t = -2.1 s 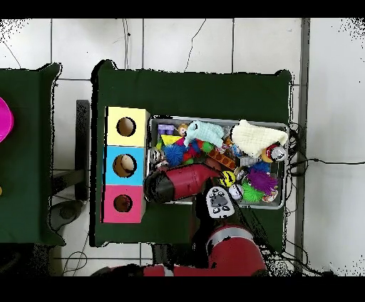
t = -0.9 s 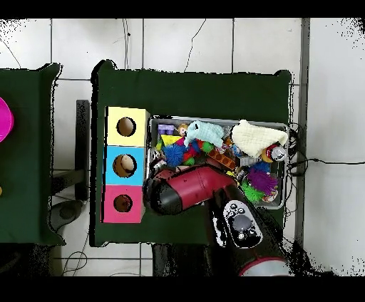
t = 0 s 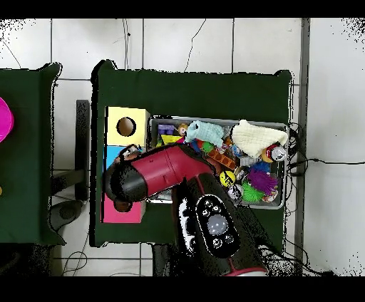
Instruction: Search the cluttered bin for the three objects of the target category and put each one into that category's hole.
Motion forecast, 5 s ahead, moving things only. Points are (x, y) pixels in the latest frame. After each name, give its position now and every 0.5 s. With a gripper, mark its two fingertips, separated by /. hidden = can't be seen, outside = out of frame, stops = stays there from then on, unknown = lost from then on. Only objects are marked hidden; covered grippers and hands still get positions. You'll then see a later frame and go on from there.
gripper: (141, 152)/(141, 152) (139, 136)/(139, 136) (158, 119)/(158, 119) (179, 107)/(179, 107) (174, 107)/(174, 107) (154, 111)/(154, 111) (146, 113)/(146, 113) (145, 113)/(145, 113) (146, 113)/(146, 113) (145, 119)/(145, 119) (155, 118)/(155, 118)

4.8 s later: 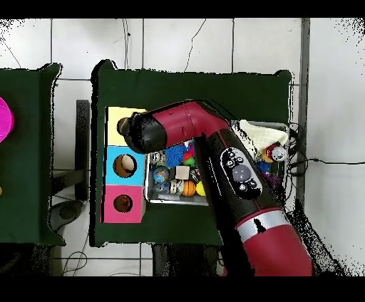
gripper: (148, 120)/(148, 120) (158, 119)/(158, 119) (158, 117)/(158, 117) (167, 112)/(167, 112) (177, 106)/(177, 106) (174, 104)/(174, 104) (169, 105)/(169, 105) (168, 104)/(168, 104) (171, 101)/(171, 101) (169, 101)/(169, 101) (151, 99)/(151, 99)

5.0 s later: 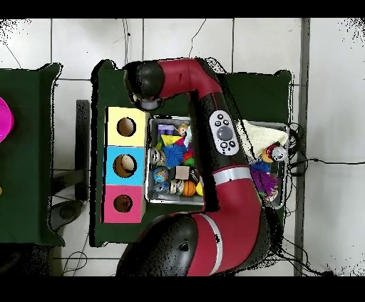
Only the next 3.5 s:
gripper: (148, 97)/(148, 97) (147, 84)/(147, 84) (151, 83)/(151, 83) (158, 87)/(158, 87) (180, 92)/(180, 92) (190, 99)/(190, 99) (194, 105)/(194, 105) (195, 108)/(195, 108)

